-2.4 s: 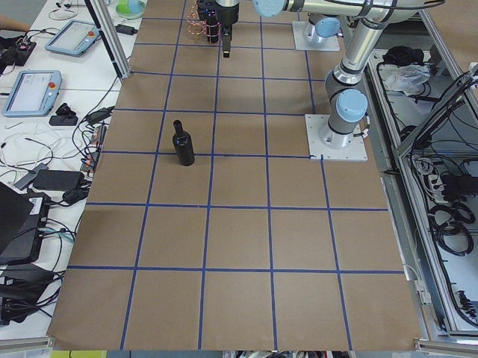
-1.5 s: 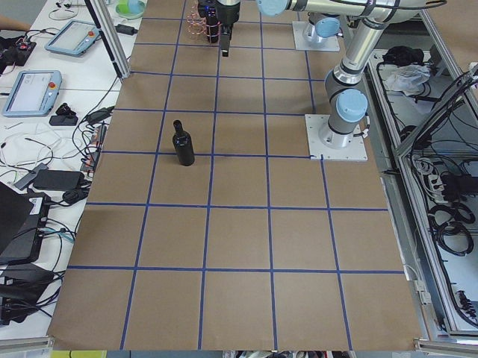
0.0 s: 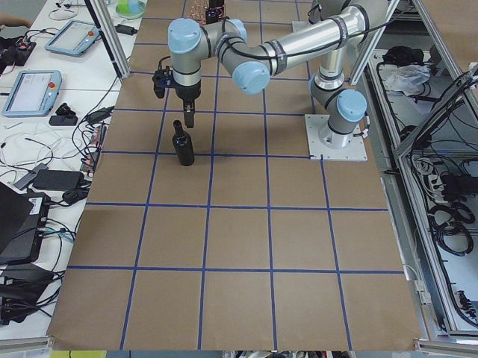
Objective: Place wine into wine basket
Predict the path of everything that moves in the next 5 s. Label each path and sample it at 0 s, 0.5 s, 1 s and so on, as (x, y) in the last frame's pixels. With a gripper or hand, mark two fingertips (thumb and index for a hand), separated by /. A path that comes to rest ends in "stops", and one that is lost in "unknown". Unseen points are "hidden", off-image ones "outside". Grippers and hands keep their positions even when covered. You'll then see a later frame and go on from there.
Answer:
dark wine bottle: (183, 145) (183, 145) (183, 145) (183, 145) (183, 145) (183, 145) (191, 128) (203, 102) (215, 77) (224, 71) (233, 67)
robot's left gripper: (191, 126)/(191, 106) (183, 128)/(185, 109) (181, 130)/(183, 112) (178, 135)/(181, 118) (179, 137)/(181, 121) (179, 136)/(181, 125) (180, 128)/(181, 121) (194, 89)/(193, 84) (215, 61)/(213, 55) (232, 54)/(230, 50) (238, 52)/(235, 48)

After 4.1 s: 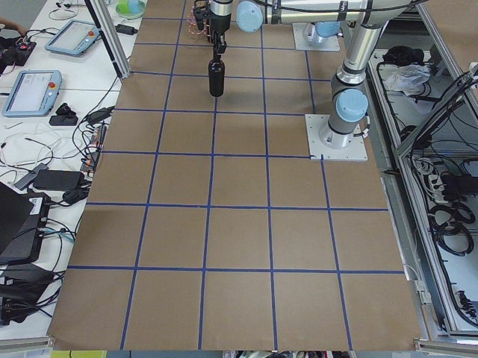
dark wine bottle: (217, 75) (225, 71) (234, 67) (240, 64) (242, 63) (243, 64) stops
robot's left gripper: (218, 59)/(216, 54) (233, 54)/(231, 49) (238, 52)/(235, 48) (242, 49)/(239, 44) (245, 50)/(242, 46) (246, 52)/(242, 48) (247, 51)/(244, 47) (247, 50)/(244, 46) (247, 50)/(244, 46) (247, 50)/(244, 46) (250, 51)/(242, 43)

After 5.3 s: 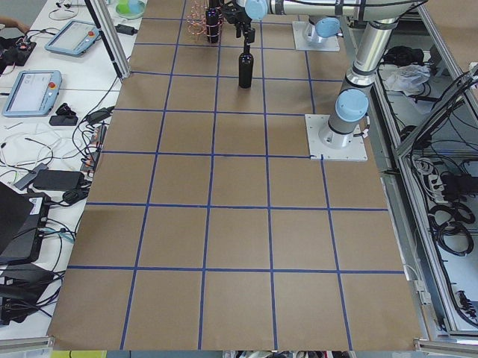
person's hand: (22, 32)/(28, 34) (23, 31)/(28, 33) (24, 31)/(29, 32) (22, 34)/(28, 35) (19, 42)/(25, 41) stops
robot's left gripper: (245, 48)/(237, 37) (224, 49)/(219, 32) (215, 65)/(214, 47) (221, 71)/(219, 54) (228, 75)/(227, 58) stops
robot's right gripper: outside outside outside (237, 4)/outside (249, 27)/(246, 15) (251, 38)/(249, 26) (246, 46)/(245, 34) (249, 50)/(247, 39) (249, 52)/(248, 43) (249, 53)/(248, 46) (248, 53)/(247, 48)

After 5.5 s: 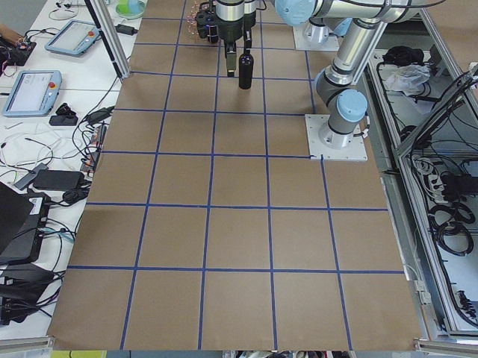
dark wine bottle: (246, 67) (243, 52) (241, 37) (238, 21) (235, 10) (232, 2) hidden hidden hidden hidden hidden
robot's left gripper: (231, 76)/(229, 59) (231, 76)/(229, 58) (230, 72)/(228, 55) (229, 52)/(226, 36) (226, 44)/(225, 29) (223, 48)/(222, 33) (223, 51)/(223, 35) stops
robot's right gripper: (248, 53)/(248, 49) (243, 47)/(242, 43) (237, 26)/(236, 22) outside outside outside outside outside outside outside outside

